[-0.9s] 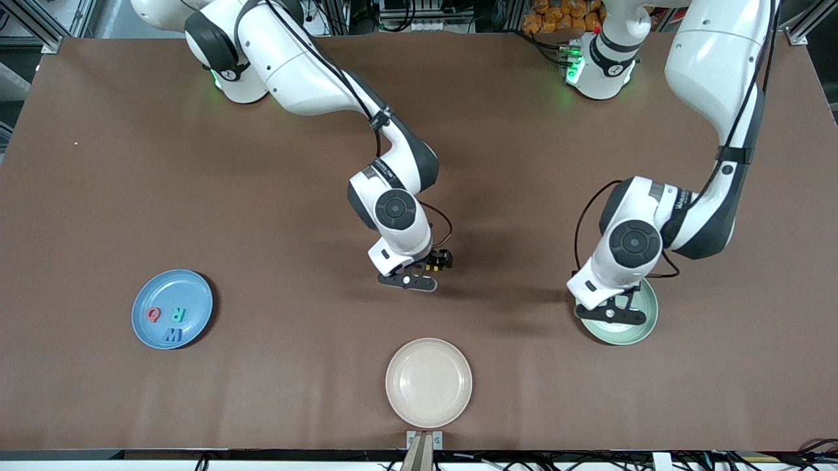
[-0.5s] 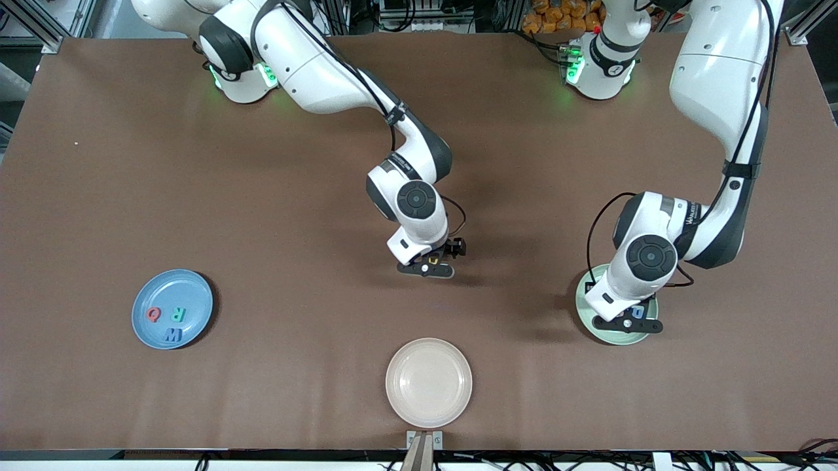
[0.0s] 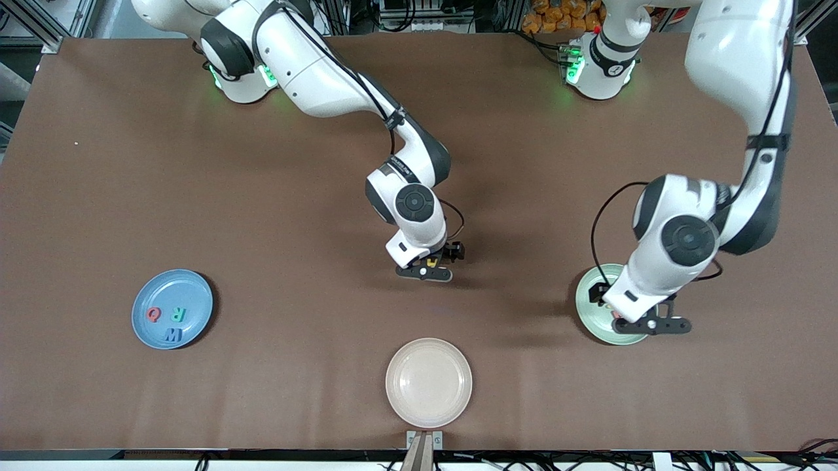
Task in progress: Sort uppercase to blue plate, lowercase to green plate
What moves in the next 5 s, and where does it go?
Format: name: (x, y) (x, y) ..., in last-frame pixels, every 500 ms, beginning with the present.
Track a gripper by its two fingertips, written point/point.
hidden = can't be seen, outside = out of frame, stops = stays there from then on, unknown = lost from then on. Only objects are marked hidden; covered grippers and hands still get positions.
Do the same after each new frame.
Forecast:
yellow letter H: (428, 266) (428, 266) (428, 266) (427, 266) (396, 286) (321, 299) (246, 313) (183, 324) stops
robot's left gripper: (601, 303)/(644, 303) (638, 256)/(686, 250) (672, 200)/(726, 193) (674, 182)/(728, 176) (666, 180)/(719, 175) (666, 177)/(719, 172) (667, 171)/(721, 165) (665, 169)/(719, 163) (657, 174)/(710, 168) (670, 171)/(724, 165) (689, 162)/(744, 155)
robot's right gripper: (419, 255)/(452, 258) (417, 257)/(450, 260) (415, 258)/(448, 261) (425, 263)/(437, 264) (389, 282)/(401, 283) (252, 327)/(266, 326) (171, 332)/(185, 329) (147, 320)/(177, 315) (130, 292)/(171, 286) (82, 256)/(130, 250) (26, 206)/(83, 202)

